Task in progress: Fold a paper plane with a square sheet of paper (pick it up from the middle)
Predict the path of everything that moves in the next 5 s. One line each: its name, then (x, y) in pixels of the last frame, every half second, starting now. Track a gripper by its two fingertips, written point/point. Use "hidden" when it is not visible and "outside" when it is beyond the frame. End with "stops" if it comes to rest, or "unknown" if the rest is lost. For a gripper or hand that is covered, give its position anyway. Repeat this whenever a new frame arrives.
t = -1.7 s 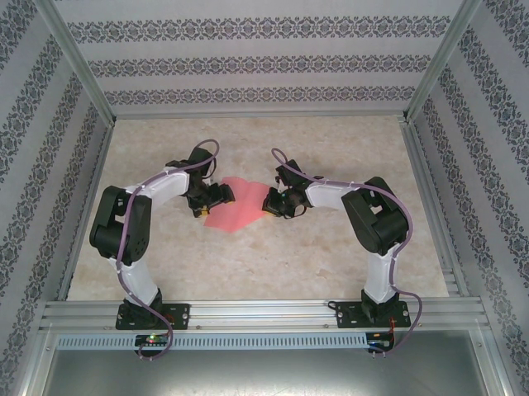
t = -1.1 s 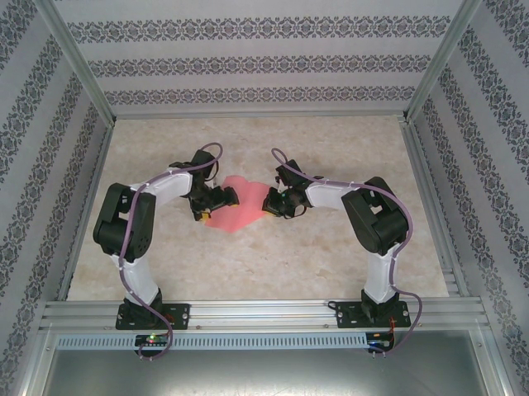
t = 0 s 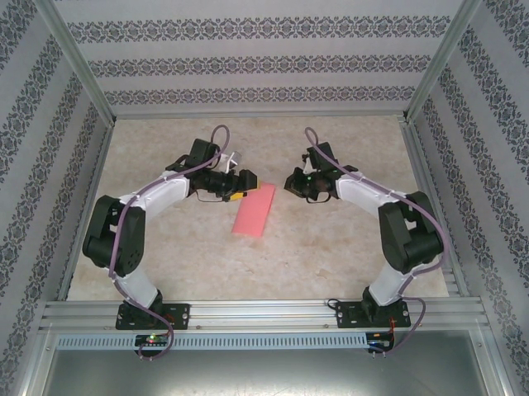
robot's left gripper: (247, 195)/(260, 188) (217, 195)/(226, 189) (209, 203)/(218, 196) (216, 201)/(223, 196) (249, 202)/(252, 200) (253, 206)/(255, 206) (253, 210)/(255, 209) (253, 210)/(255, 209) (253, 210)/(254, 209) (253, 210)/(254, 209) (252, 202)/(254, 201)
robot's right gripper: (286, 189)/(286, 189) (247, 200)/(247, 200) (241, 219)/(241, 219) (257, 218)/(259, 217) (275, 205)/(287, 210) (275, 214)/(285, 219) (274, 227)/(280, 230) (276, 225)/(278, 227) (278, 225)/(278, 225) (260, 215)/(260, 215) (258, 214)/(258, 214)

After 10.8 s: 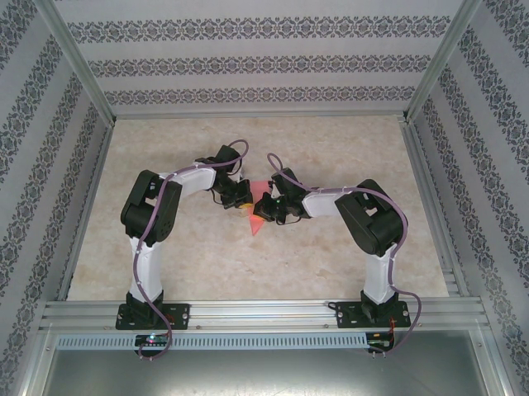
robot's left gripper: (250, 205)/(251, 205) (243, 201)/(247, 199) (236, 199)/(240, 197) (243, 206)/(244, 205) (252, 209)/(252, 208) (252, 210)/(253, 209) (250, 213)/(251, 212) stops
robot's right gripper: (255, 214)/(255, 214) (250, 210)/(256, 214) (250, 210)/(256, 214) (256, 214)/(257, 214) (257, 214)/(257, 214) (257, 214)/(257, 214) (257, 214)/(257, 214) (259, 209)/(259, 209) (265, 212)/(265, 212) (266, 208)/(266, 208) (288, 196)/(288, 196)

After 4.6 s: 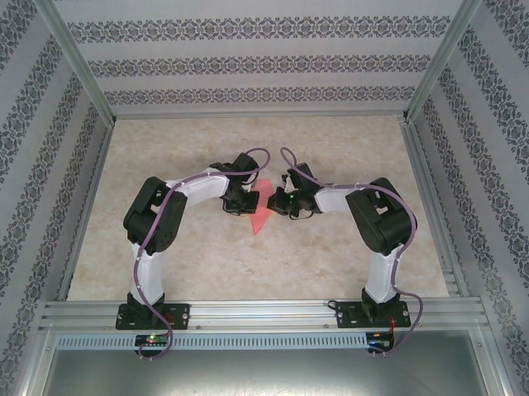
robot's left gripper: (249, 214)/(250, 214) (249, 214)/(250, 214) (249, 211)/(249, 212) (247, 208)/(249, 208) (257, 216)/(259, 216) (257, 224)/(258, 224) (256, 226)/(257, 226) (251, 232)/(251, 232) (245, 231)/(246, 231) (252, 222)/(253, 222) (250, 226)/(251, 226)
robot's right gripper: (269, 207)/(269, 207) (286, 194)/(286, 194) (267, 207)/(267, 207) stops

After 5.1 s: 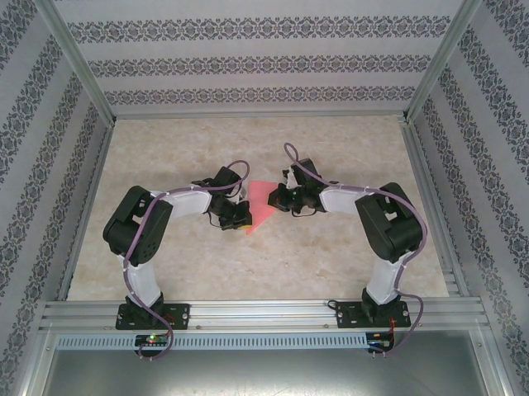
robot's left gripper: (250, 226)/(251, 226) (250, 226)/(251, 226) (254, 224)/(255, 224) (251, 231)/(252, 231) (251, 231)/(251, 231) (251, 231)/(251, 231) (248, 215)/(256, 213) (253, 210)/(257, 209) (250, 215)/(251, 215) stops
robot's right gripper: (268, 204)/(268, 204) (258, 218)/(258, 218) (259, 219)/(259, 219) (258, 218)/(258, 218) (259, 219)/(259, 219) (282, 203)/(282, 203) (274, 198)/(282, 203) (276, 195)/(286, 203) (267, 208)/(276, 214) (267, 208)/(274, 213) (262, 202)/(267, 206)

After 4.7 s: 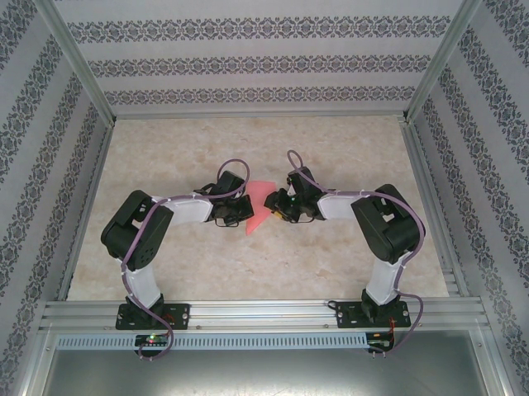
pink paper sheet: (260, 202) (260, 203) (262, 199) (263, 201) (265, 203) (266, 205) (268, 205) (269, 205) stops
robot's left gripper: (250, 215)/(251, 215) (250, 215)/(251, 215) (243, 214)/(252, 212) (220, 188)/(244, 184) (233, 208)/(257, 215) (247, 211)/(264, 225) (252, 217)/(262, 228) (253, 219)/(258, 225) (253, 218)/(259, 226) (256, 217)/(262, 224) (260, 218)/(263, 221)
robot's right gripper: (266, 206)/(272, 211) (261, 203)/(266, 207) (267, 203)/(267, 203) (275, 185)/(275, 185) (274, 207)/(274, 207) (273, 209)/(273, 209) (271, 209)/(273, 211) (272, 205)/(275, 210) (276, 206)/(277, 208) (275, 206)/(276, 208) (271, 201)/(280, 213)

